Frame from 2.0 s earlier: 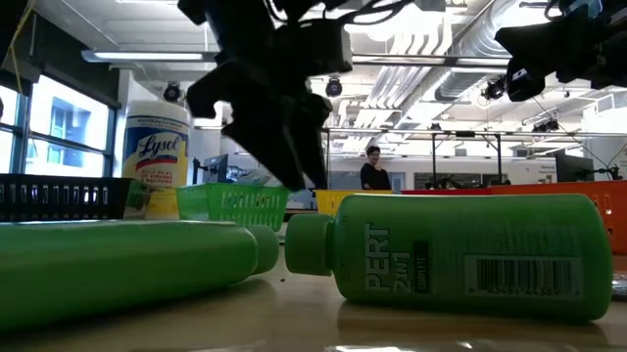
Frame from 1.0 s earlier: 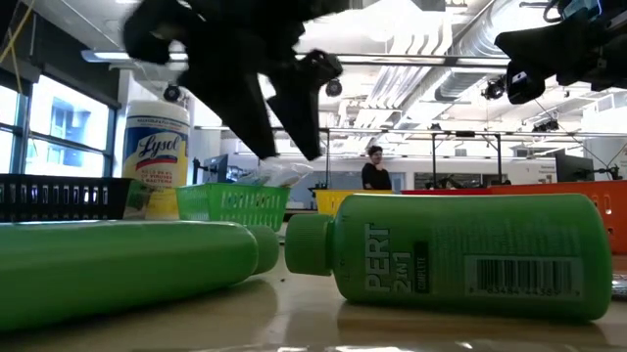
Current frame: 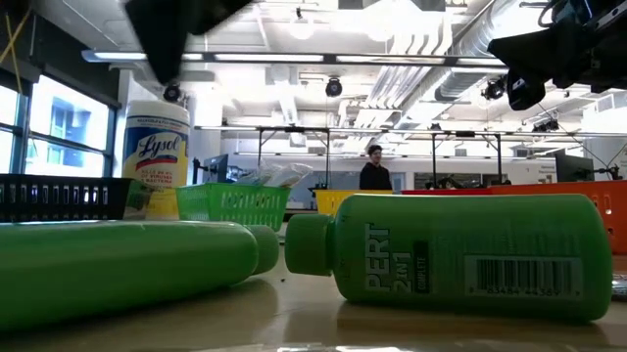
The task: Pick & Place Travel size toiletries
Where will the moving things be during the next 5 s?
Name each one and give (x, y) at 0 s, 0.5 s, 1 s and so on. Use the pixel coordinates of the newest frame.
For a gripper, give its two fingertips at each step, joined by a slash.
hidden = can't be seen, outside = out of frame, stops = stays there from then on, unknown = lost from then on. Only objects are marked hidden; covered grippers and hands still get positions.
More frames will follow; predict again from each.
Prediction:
robot's left gripper: (186, 97)/(79, 60) outside outside outside outside outside outside outside outside outside outside

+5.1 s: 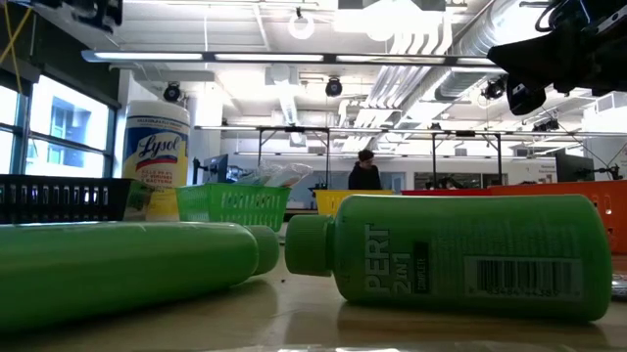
robot's left gripper: outside outside outside outside outside outside outside (143, 93)/(140, 93) (101, 155)/(98, 155) (95, 186)/(91, 186) (81, 194)/(78, 194)
robot's right gripper: (489, 55)/(489, 55) (486, 63)/(486, 64) (483, 71)/(483, 71) (481, 67)/(481, 68) (480, 77)/(480, 77) (481, 87)/(481, 88) (481, 90)/(481, 90) (482, 95)/(482, 96) stops

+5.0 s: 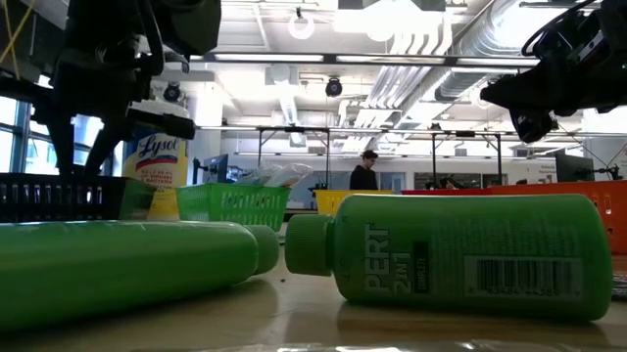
robot's left gripper: (81, 194)/(78, 194) (100, 188)/(65, 187) (139, 100)/(122, 101) (209, 42)/(209, 42) (206, 89)/(206, 89) (176, 84)/(176, 84) (165, 124)/(165, 124) (167, 116)/(167, 116) (166, 117)/(166, 117) (166, 116)/(166, 116) (168, 106)/(168, 106)
robot's right gripper: (482, 95)/(482, 95) (483, 94)/(483, 94) (483, 94)/(483, 94) (483, 87)/(483, 88) (482, 88)/(482, 88) (485, 94)/(485, 94) (481, 88)/(481, 88) (489, 85)/(489, 85) (498, 77)/(497, 77) stops

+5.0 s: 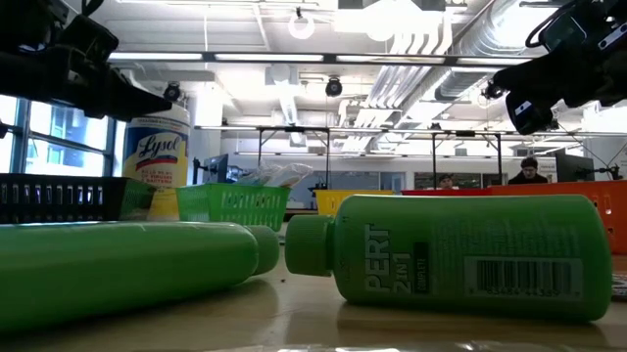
robot's left gripper: (168, 106)/(168, 106) (168, 106)/(168, 106) (169, 104)/(169, 104) (169, 104)/(169, 104) (169, 101)/(169, 101) (169, 100)/(169, 100) (173, 73)/(173, 73) (172, 73)/(172, 73) (172, 79)/(172, 79) (172, 79)/(172, 79) (167, 51)/(167, 51)
robot's right gripper: (495, 76)/(495, 76) (493, 79)/(493, 79) (493, 79)/(492, 79) (493, 79)/(493, 79) (493, 79)/(493, 79) (493, 79)/(492, 80) (492, 82)/(492, 83) (489, 91)/(489, 91) (486, 64)/(485, 65) (480, 74)/(480, 75) (477, 95)/(477, 95)

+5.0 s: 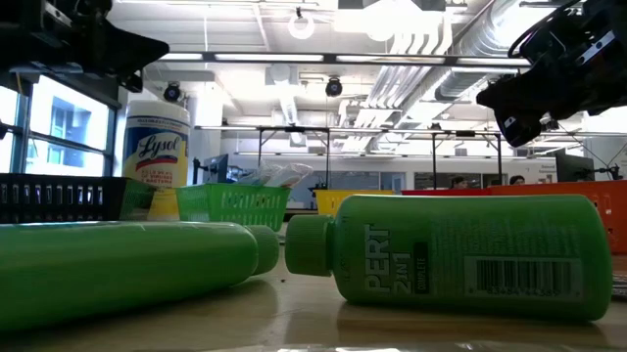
robot's left gripper: (167, 51)/(167, 51) (181, 47)/(181, 47) (172, 81)/(172, 81) (170, 98)/(170, 98) stops
robot's right gripper: (477, 95)/(477, 95) (478, 96)/(478, 96) (475, 80)/(474, 80) (554, 84)/(554, 85) outside/(611, 157) outside (619, 295)/(564, 286) (562, 297)/(532, 277) (561, 252)/(529, 240) (603, 246)/(553, 243) outside/(567, 296)

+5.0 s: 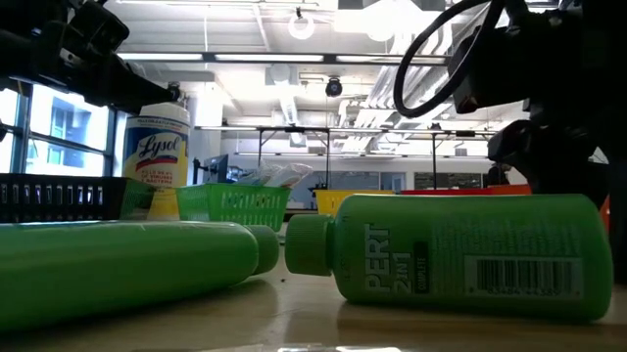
brown comb in clear wrapper: hidden hidden (545, 262) (540, 222) (529, 132) hidden hidden hidden hidden (529, 186) (529, 186)
robot's right gripper: outside/(567, 296) (595, 314)/(575, 304) (580, 282)/(577, 281) (568, 233)/(568, 233) (550, 134)/(550, 135) (517, 37)/(517, 37) outside outside outside (535, 4)/(535, 4) (505, 78)/(500, 89)

